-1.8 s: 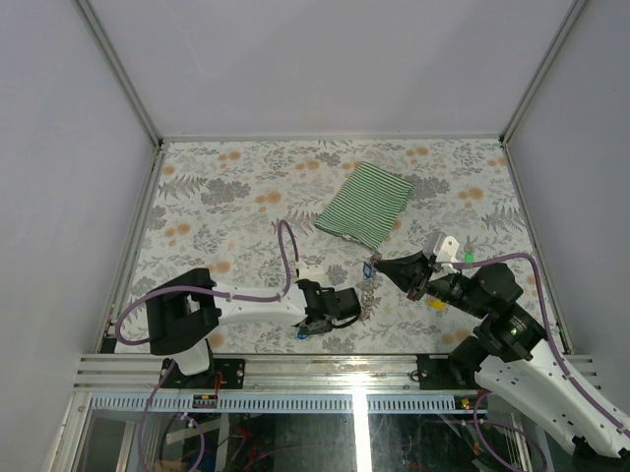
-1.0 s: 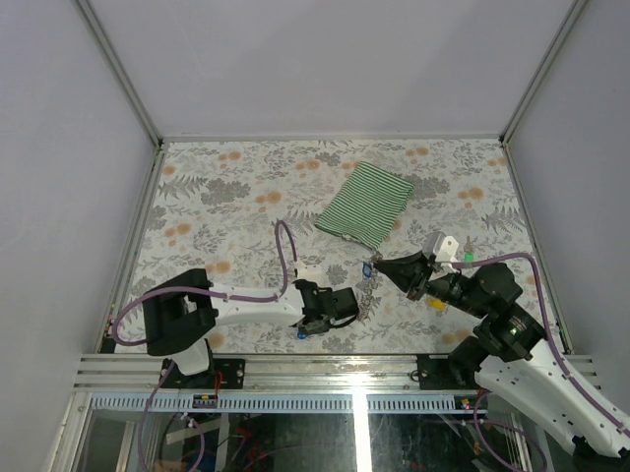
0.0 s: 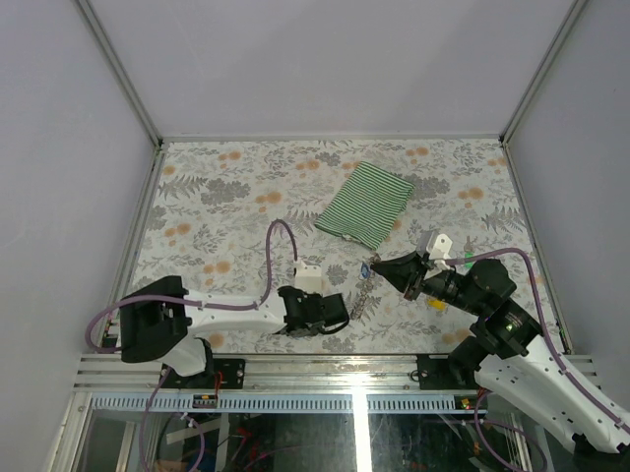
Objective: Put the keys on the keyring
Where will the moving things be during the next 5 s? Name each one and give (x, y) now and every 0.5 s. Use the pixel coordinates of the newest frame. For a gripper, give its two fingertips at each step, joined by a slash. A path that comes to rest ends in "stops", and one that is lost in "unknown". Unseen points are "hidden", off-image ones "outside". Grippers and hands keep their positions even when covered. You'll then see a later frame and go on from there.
large metal keyring: (364, 287) (364, 287) (363, 288) (349, 288) (336, 294) (340, 298) (344, 298) (340, 292) (340, 289) (349, 293) (355, 294)
key with blue tag: hidden hidden (326, 302) (326, 283) (329, 266) (330, 265) (330, 265) (330, 264) stops
robot's left gripper: (309, 324)/(310, 324) (310, 317)/(310, 317) (322, 297)/(323, 297) (316, 266)/(316, 266) (324, 265)/(325, 266) (331, 270)/(331, 271) (331, 272)/(331, 272) (334, 272)/(334, 272) (333, 269)/(333, 270) (335, 270)/(336, 271) (325, 267)/(325, 268)
robot's right gripper: (371, 264)/(371, 264) (371, 264)/(371, 264) (369, 265)/(369, 265) (348, 263)/(348, 263) (341, 266)/(341, 266) (348, 273)/(348, 273) (343, 267)/(343, 267) (341, 265)/(341, 265) (344, 257)/(344, 257) (344, 253)/(344, 253) (352, 260)/(352, 260)

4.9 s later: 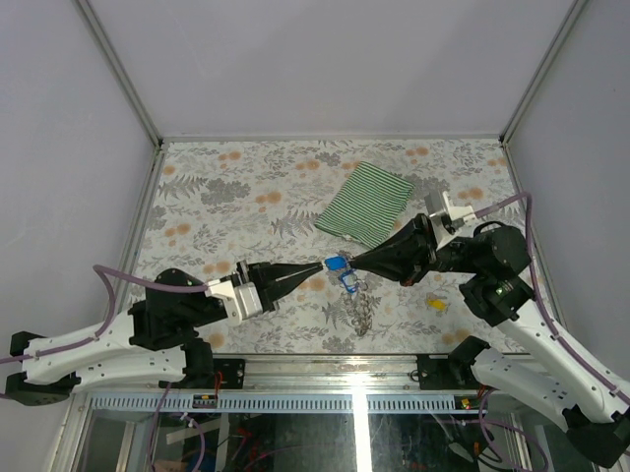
large metal keyring: (356, 296) (352, 287) (348, 277) (353, 278) (358, 278) (354, 285) (350, 290) (345, 285) (342, 280) stops
key with blue tag: (334, 264) (339, 264) (343, 265) (345, 265) (346, 265) (345, 267) (344, 267) (342, 261) stops
robot's left gripper: (325, 268)/(326, 268) (326, 268)/(326, 268) (336, 268)/(336, 268) (335, 262)/(335, 263) (339, 267)/(339, 268) (342, 268)/(342, 269) (335, 262)/(335, 263) (334, 254)/(334, 255) (333, 252)/(333, 252) (333, 251)/(334, 251) (339, 255)/(340, 256)
robot's right gripper: (352, 260)/(352, 260) (360, 258)/(360, 258) (360, 256)/(360, 256) (363, 259)/(363, 259) (359, 254)/(359, 254) (358, 259)/(358, 259) (353, 257)/(353, 257) (350, 244)/(350, 244) (347, 245)/(347, 245) (344, 246)/(344, 246) (348, 242)/(348, 242)

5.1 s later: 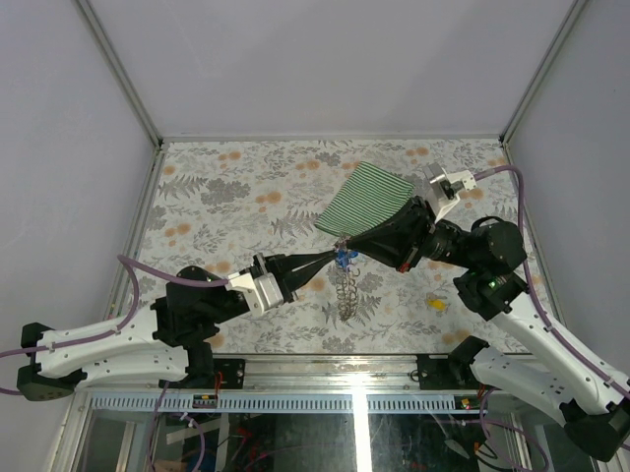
large metal keyring: (345, 278) (349, 283) (350, 282) (351, 281) (352, 280) (354, 280) (356, 279) (357, 279) (359, 279) (359, 279) (361, 274)
key with blue tag: (342, 257) (336, 263) (338, 262) (339, 260) (341, 258) (343, 258) (345, 259) (348, 260) (351, 261) (353, 261) (355, 265)
robot's left gripper: (340, 256)/(340, 256) (339, 255)/(339, 255) (340, 254)/(340, 255) (342, 255)/(343, 255) (344, 257)/(344, 258) (345, 258)/(345, 258) (347, 259)/(347, 259) (350, 259)/(350, 259) stops
robot's right gripper: (349, 240)/(349, 240) (345, 247)/(345, 247) (347, 246)/(347, 246) (350, 244)/(350, 244) (350, 244)/(350, 244) (353, 243)/(353, 243) (355, 242)/(355, 242) (358, 241)/(358, 241) (361, 240)/(361, 240) stops

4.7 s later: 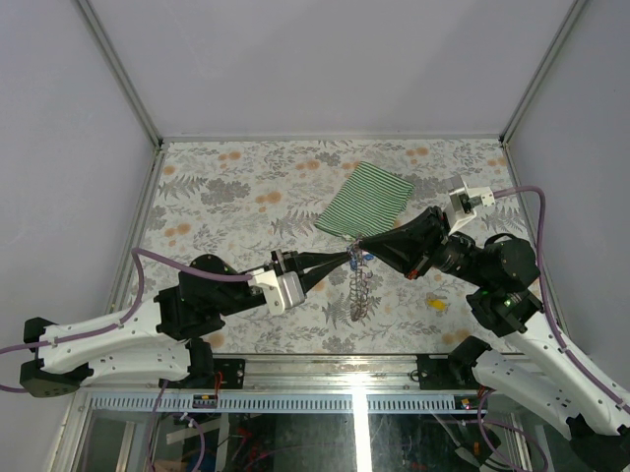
large metal keyring: (359, 279) (363, 269) (367, 259) (367, 274) (369, 291) (370, 301) (366, 302) (360, 298) (353, 293) stops
key with blue tag: (353, 261) (356, 268) (359, 276) (346, 273) (337, 269) hidden (332, 309) stops
robot's left gripper: (354, 259)/(354, 259) (355, 260)/(355, 261) (358, 274)/(358, 275) (340, 271)/(340, 271) (328, 281)/(328, 281) (330, 298)/(332, 302) (332, 274)/(335, 286) (338, 261)/(340, 276) (349, 266)/(350, 279) (354, 270)/(354, 278) (355, 270)/(355, 274)
robot's right gripper: (362, 239)/(362, 239) (364, 238)/(364, 238) (373, 222)/(373, 222) (369, 245)/(369, 245) (370, 264)/(370, 264) (370, 279)/(370, 279) (369, 287)/(369, 287) (360, 278)/(360, 278) (356, 271)/(356, 271) stops

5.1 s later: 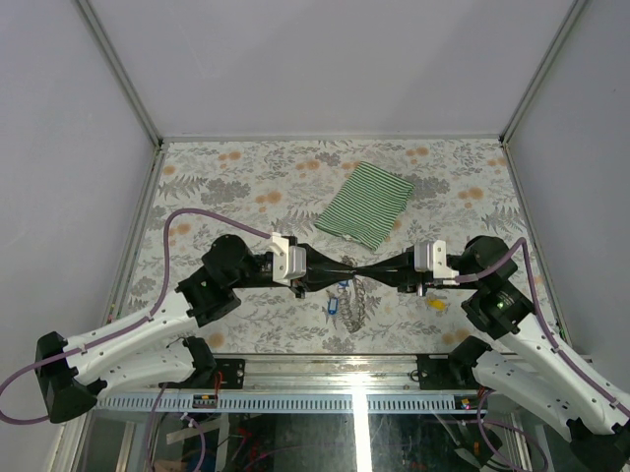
large metal keyring: (351, 295) (353, 293) (352, 290) (333, 280) (312, 271) (309, 275) (310, 275) (307, 274) (309, 276) (311, 275) (319, 268)
key with blue tag: (332, 308) (332, 308) (332, 308) (332, 308) (332, 308) (332, 308) (332, 308) (332, 308) (331, 303) (340, 284) (358, 256)
robot's left gripper: (355, 270)/(355, 274) (356, 271)/(356, 271) (351, 268)/(351, 269) (339, 260)/(339, 261) (305, 252)/(305, 252) (300, 256)/(300, 256) (303, 254)/(303, 255) (303, 255)/(303, 255) (304, 255)/(304, 256) (304, 254)/(305, 255) (316, 250)/(316, 251)
robot's right gripper: (354, 270)/(354, 270) (355, 269)/(355, 269) (365, 277)/(366, 262) (370, 267)/(374, 254) (350, 275)/(357, 267) (336, 300)/(346, 296) (335, 298)/(344, 294) (332, 297)/(337, 294) (336, 298)/(337, 298) (346, 277)/(346, 277) (359, 244)/(359, 244)

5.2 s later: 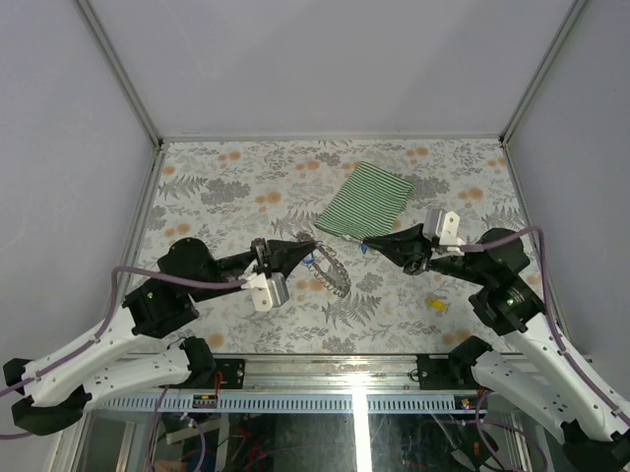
key with blue tag: (362, 247) (367, 246) (354, 239) (341, 232) (337, 233) (336, 235) (335, 235) (333, 233) (331, 232) (331, 234) (320, 253)
robot's left gripper: (317, 245)/(317, 246) (321, 241)/(321, 241) (320, 238)/(320, 238) (316, 229)/(317, 230) (323, 230)/(324, 230) (325, 231)/(325, 231) (326, 232)/(326, 232) (324, 231)/(325, 232) (325, 232)/(325, 233) (328, 237)/(328, 237) (328, 239)/(329, 240)
robot's right gripper: (365, 239)/(365, 239) (367, 240)/(367, 240) (348, 233)/(348, 233) (341, 224)/(341, 224) (334, 228)/(334, 228) (330, 229)/(330, 229) (328, 228)/(328, 228) (330, 225)/(330, 225) (332, 222)/(332, 222) (333, 222)/(335, 218) (344, 237)/(347, 226)

